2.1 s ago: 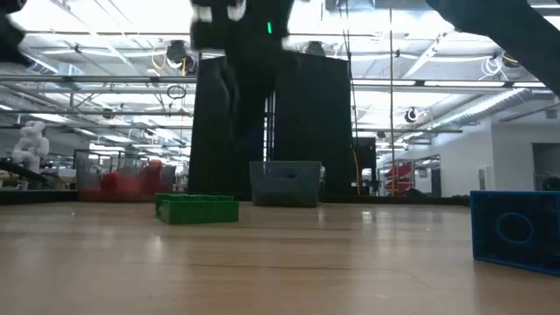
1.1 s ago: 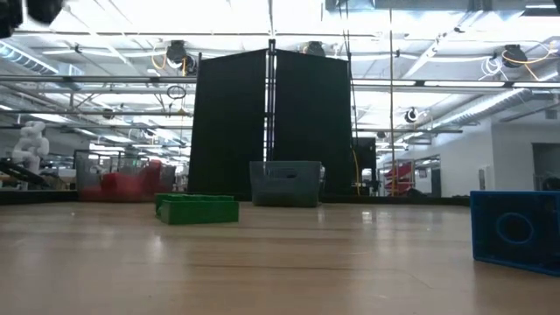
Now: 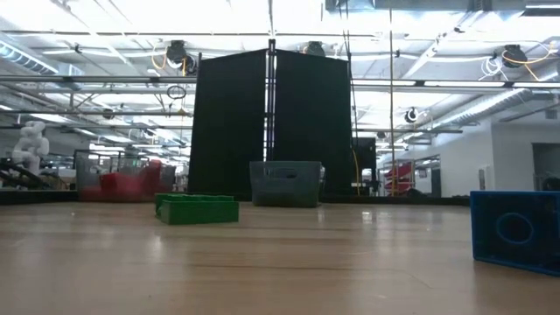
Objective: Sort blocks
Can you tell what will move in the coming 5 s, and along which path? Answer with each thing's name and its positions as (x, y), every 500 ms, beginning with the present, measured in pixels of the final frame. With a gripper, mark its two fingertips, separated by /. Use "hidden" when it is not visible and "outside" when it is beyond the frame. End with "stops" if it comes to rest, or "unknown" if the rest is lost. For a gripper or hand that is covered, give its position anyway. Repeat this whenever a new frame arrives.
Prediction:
robot's right gripper: outside outside outside outside outside outside outside outside (232, 90)/(220, 96) (194, 172)/(182, 167) (206, 218)/(192, 210)

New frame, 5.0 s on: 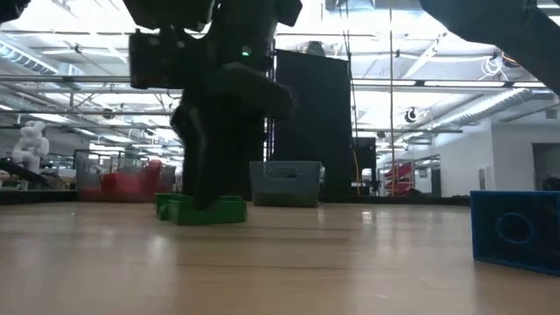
green rectangular block: (209, 211) (257, 211) (282, 210) (283, 209) (283, 209) (284, 209) (288, 208) (285, 207) hidden hidden hidden
robot's left gripper: outside outside outside outside outside outside outside outside (120, 12)/outside (166, 20)/outside outside
robot's right gripper: (206, 218)/(192, 210) (245, 225)/(229, 217) (272, 215)/(257, 203) (299, 181)/(269, 174) (308, 178)/(265, 171) (317, 206)/(272, 201) (296, 225)/(261, 216) (258, 207)/(244, 200) outside outside outside

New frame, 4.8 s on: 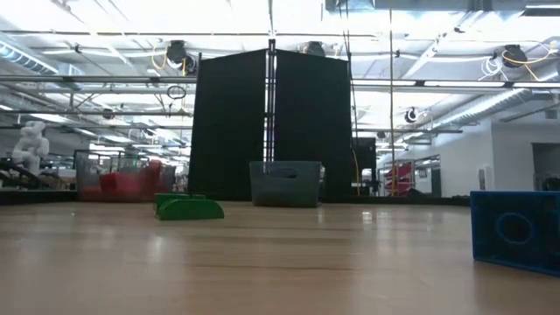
robot's left gripper: outside outside outside outside outside outside outside (271, 96)/(277, 92) (283, 149)/(289, 148) (273, 144)/(276, 139) (164, 119)/(132, 91)
robot's right gripper: outside outside outside outside outside outside outside outside outside outside outside/(294, 12)

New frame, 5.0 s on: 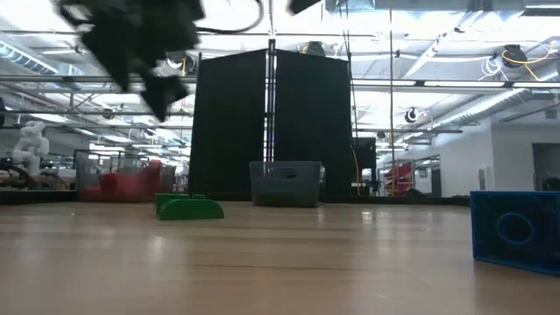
green curved block: (191, 209) (191, 209) (191, 209) (191, 209) (195, 164) (200, 97) hidden hidden hidden hidden hidden
robot's left gripper: (164, 119)/(132, 91) (88, 108)/(28, 67) (80, 94)/(4, 47) (79, 94)/(1, 46) (121, 100)/(76, 74) (191, 53)/(182, 43) outside outside outside outside outside
robot's right gripper: outside/(294, 12) (192, 68)/(196, 76) (181, 183)/(187, 178) (191, 220)/(195, 212) (192, 215)/(193, 213) (231, 41)/(231, 44) outside outside outside stops

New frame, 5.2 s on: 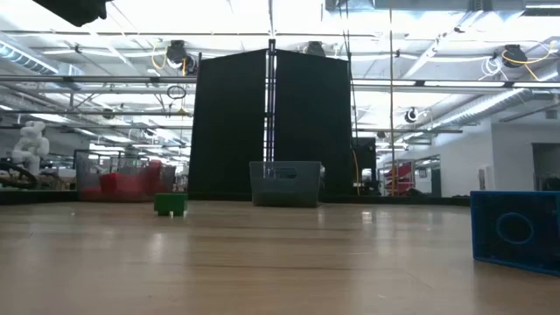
green curved block: hidden (276, 21) (278, 83) (281, 145) hidden hidden hidden hidden hidden hidden hidden
small green block: (171, 204) (171, 204) (171, 204) (171, 204) (171, 204) (171, 204) (171, 204) (173, 204) (177, 204) (209, 157) (232, 55)
robot's left gripper: outside (261, 15)/(265, 14) (259, 79)/(265, 79) (281, 132)/(288, 134) (264, 137)/(263, 131) (199, 124)/(167, 114) (188, 170)/(162, 165) (186, 206)/(163, 210) (192, 208)/(182, 210) (231, 154)/(228, 147) (254, 55)/(251, 40)
robot's right gripper: outside (289, 3)/(293, 3) (300, 19)/(303, 19) (304, 20)/(307, 21) (321, 17)/(317, 30) (355, 92)/(336, 108) (343, 138)/(327, 145) (343, 138)/(327, 145) (335, 139)/(322, 143) (272, 106)/(264, 94) (241, 58)/(246, 33)

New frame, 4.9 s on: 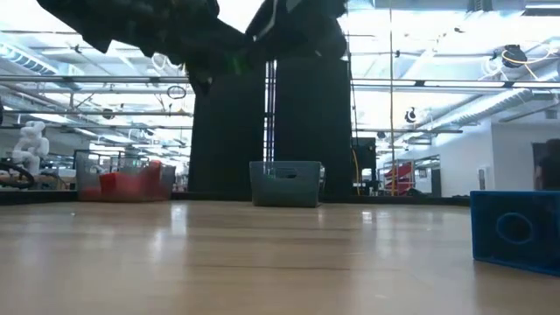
small green block: (235, 60) (215, 20) (213, 18) (244, 11) (287, 58) (297, 116) (290, 154) (285, 178) hidden hidden hidden
robot's left gripper: (253, 59)/(251, 45) (261, 5)/outside outside (264, 12)/outside (237, 48)/(231, 28) (203, 53)/(194, 33) (193, 60)/(182, 40) (191, 57)/(178, 37) (187, 64)/(174, 43) stops
robot's right gripper: (243, 65)/(247, 40) (234, 31)/(243, 3) (229, 13)/outside (237, 16)/(241, 1) (272, 55)/(275, 42) (280, 133)/(284, 130) (282, 164)/(291, 162) (309, 91)/(312, 109) (411, 36)/(404, 83) (506, 166)/(492, 187) (555, 287)/(519, 272)

